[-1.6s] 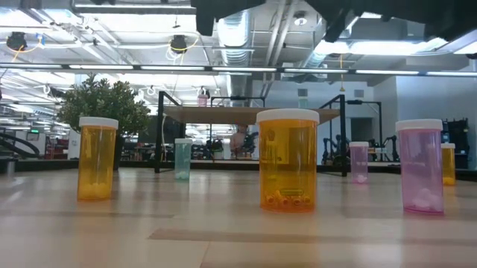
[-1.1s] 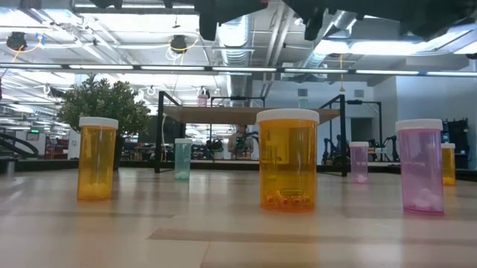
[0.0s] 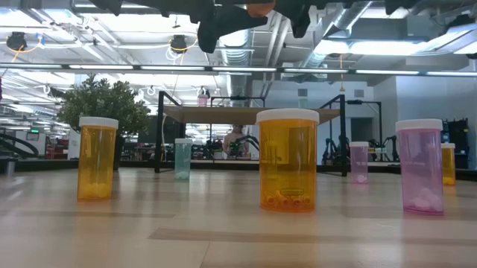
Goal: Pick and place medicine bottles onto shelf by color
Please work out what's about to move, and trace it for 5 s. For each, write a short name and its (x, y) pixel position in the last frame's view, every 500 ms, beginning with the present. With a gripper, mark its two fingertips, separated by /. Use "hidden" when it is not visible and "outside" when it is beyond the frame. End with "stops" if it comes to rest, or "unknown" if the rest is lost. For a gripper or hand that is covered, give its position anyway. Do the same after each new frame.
wide orange pill bottle: (260, 5) (259, 7) (258, 8) (258, 10) (258, 12) (257, 12) (256, 14) (266, 29) (284, 52) (302, 75) (305, 97)
robot's left gripper: (268, 17)/(272, 0) (267, 22)/(271, 5) (265, 24)/(269, 8) (265, 24)/(269, 7) (265, 26)/(269, 9) (265, 26)/(270, 7) (263, 29)/(269, 11) (245, 31)/(254, 8) (232, 9)/outside (232, 12)/outside (231, 14)/outside
robot's right gripper: outside/(255, 0) outside outside/(258, 4) outside/(256, 11) outside/(239, 14) outside/(241, 4) outside/(244, 2) outside/(245, 12) (267, 4)/(266, 20) (292, 64)/(299, 70) (294, 94)/(302, 97)

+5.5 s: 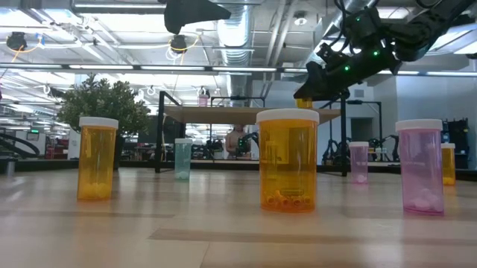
teal pill bottle: (183, 159) (183, 159) (183, 159) (183, 159) (183, 159) (183, 159) (183, 159) (183, 159) (183, 159) (190, 145) (203, 121)
robot's left gripper: (231, 15)/outside (230, 15)/outside (229, 18)/outside (228, 21)/outside (217, 44)/(225, 26) (175, 107)/(180, 98) (178, 130)/(184, 128) (180, 141)/(186, 142) (186, 150)/(193, 151) (190, 149)/(194, 148) (210, 112)/(213, 110)
robot's right gripper: (293, 97)/(303, 101) (294, 97)/(303, 101) (293, 97)/(303, 101) (295, 85)/(305, 90) (307, 39)/(312, 48) outside outside outside/(332, 7) outside/(331, 13) stops

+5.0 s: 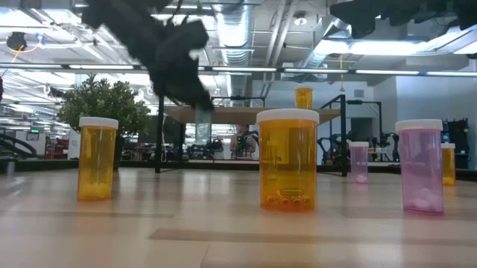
teal pill bottle: (203, 121) (202, 75) (196, 89) (195, 98) stops
slim orange pill bottle: (97, 159) (97, 159) (97, 159) (97, 159) (97, 159) (97, 159) (97, 159) (97, 159) (97, 159) (98, 157) (106, 151)
robot's left gripper: (210, 112)/(213, 110) (203, 57)/(206, 54) (198, 89)/(202, 88) (197, 96)/(202, 95) (195, 89)/(202, 87) (187, 50)/(191, 42) (158, 33)/(151, 15) (152, 72)/(136, 49) (119, 95)/(75, 69) (119, 140)/(75, 134) (115, 139)/(87, 135)

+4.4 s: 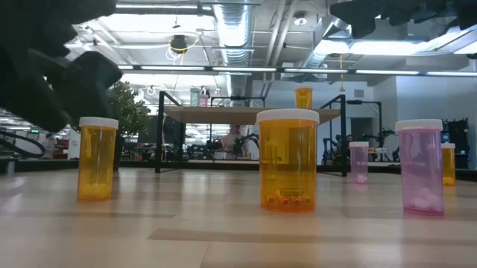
slim orange pill bottle: (97, 159) (104, 152) (112, 146) (178, 57) (186, 51) (195, 83) (194, 89) (194, 95) stops
robot's left gripper: (113, 137)/(67, 132) (117, 139)/(84, 135) (118, 135)/(105, 134) (179, 47)/(179, 43) (185, 38)/(188, 35) (194, 76)/(197, 74) (193, 89)/(197, 88) (192, 89)/(198, 88) (185, 64)/(191, 61) (190, 7)/outside outside

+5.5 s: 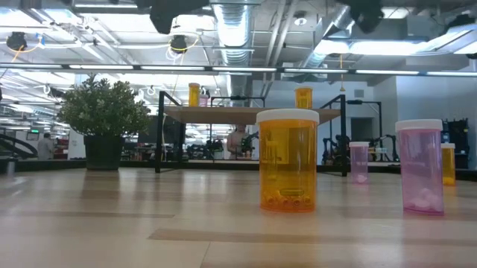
pink pill bottle: (359, 162) (359, 162) (359, 162) (359, 162) (359, 162) (356, 158) (333, 123) (276, 43) (274, 37) (265, 57) (269, 88)
robot's left gripper: (209, 0)/outside (201, 3)/outside outside outside outside outside outside outside outside outside outside
robot's right gripper: outside/(335, 4) (416, 83)/(414, 97) (395, 109)/(387, 118) (363, 144)/(359, 147) (357, 157)/(353, 159) (358, 158)/(355, 159) (333, 117)/(330, 121) (274, 28)/(275, 34) (277, 26)/(279, 32) (263, 51)/(265, 56) (268, 87)/(271, 91)

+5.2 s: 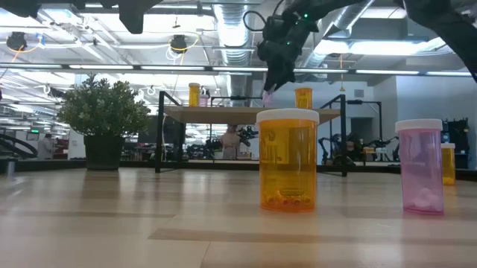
robot's left gripper: outside outside outside outside outside outside outside outside (174, 2)/outside (194, 14)/outside (238, 54)/(241, 38)
robot's right gripper: (265, 88)/(268, 92) (263, 89)/(266, 93) (262, 88)/(265, 92) (262, 88)/(265, 93) (267, 91)/(270, 95) (268, 91)/(271, 95) (270, 92)/(273, 96) (280, 66)/(283, 71) (296, 5)/(293, 19) outside/(341, 6) outside

